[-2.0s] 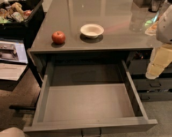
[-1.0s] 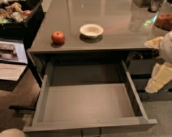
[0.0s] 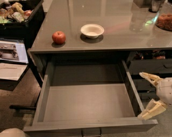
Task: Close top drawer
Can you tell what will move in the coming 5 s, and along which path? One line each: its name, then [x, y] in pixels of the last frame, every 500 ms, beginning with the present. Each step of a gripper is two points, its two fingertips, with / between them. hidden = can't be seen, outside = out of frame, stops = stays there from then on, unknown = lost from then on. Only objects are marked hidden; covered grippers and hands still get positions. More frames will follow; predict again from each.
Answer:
gray drawer with metal handle: [88, 96] [88, 96] [88, 96] [88, 96] [88, 96] [88, 96] [88, 96] [88, 96] [88, 94] [88, 91] [88, 86]
robot gripper: [140, 74]/[139, 117] [139, 73]/[139, 118] [138, 75]/[138, 120] [135, 81]/[135, 129] [130, 85]/[130, 133] [126, 89]/[126, 135] [122, 91]/[122, 134] [120, 91]/[119, 133] [117, 94]/[116, 126] [113, 99]/[112, 118] [108, 97]/[107, 101]

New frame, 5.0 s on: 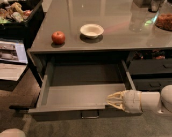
gray drawer with metal handle: [88, 86] [87, 85] [87, 85] [87, 85] [87, 85] [87, 85] [87, 85] [87, 85] [87, 85] [87, 81] [86, 77]
robot gripper: [108, 97]/[107, 101] [102, 92]/[101, 96] [101, 88]/[101, 92] [106, 93]/[106, 96] [112, 92]/[113, 110] [117, 88]/[119, 123] [119, 85]/[121, 125] [116, 82]/[116, 118] [112, 78]/[111, 108] [107, 80]/[107, 97] [101, 79]/[101, 85]

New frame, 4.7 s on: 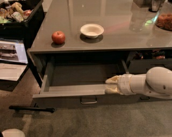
gray drawer with metal handle: [87, 79] [86, 76] [86, 74] [86, 74] [86, 74] [86, 74] [86, 74] [86, 74] [86, 74] [86, 74] [86, 72]
robot gripper: [106, 82]/[106, 91] [98, 78]/[98, 82] [94, 75]/[94, 77] [100, 73]/[100, 76] [105, 75]/[105, 78] [109, 73]/[107, 85] [112, 67]/[108, 93] [114, 64]/[108, 98] [113, 66]/[108, 94] [111, 68]/[107, 89] [109, 71]/[107, 82]

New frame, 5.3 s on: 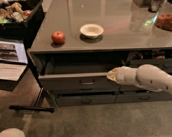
gray drawer with metal handle: [85, 70] [85, 69] [85, 69] [85, 69] [85, 69] [85, 69] [84, 68] [85, 67] [85, 66] [85, 65] [84, 65]
robot gripper: [107, 74]/[107, 76] [107, 68]/[106, 71] [107, 69]/[106, 71] [107, 73]/[107, 75] [108, 76]/[107, 78] [105, 77]/[105, 78] [102, 76]/[102, 78] [99, 75]/[98, 77] [96, 73]/[95, 75] [95, 71]/[94, 73] [93, 70]/[93, 72]

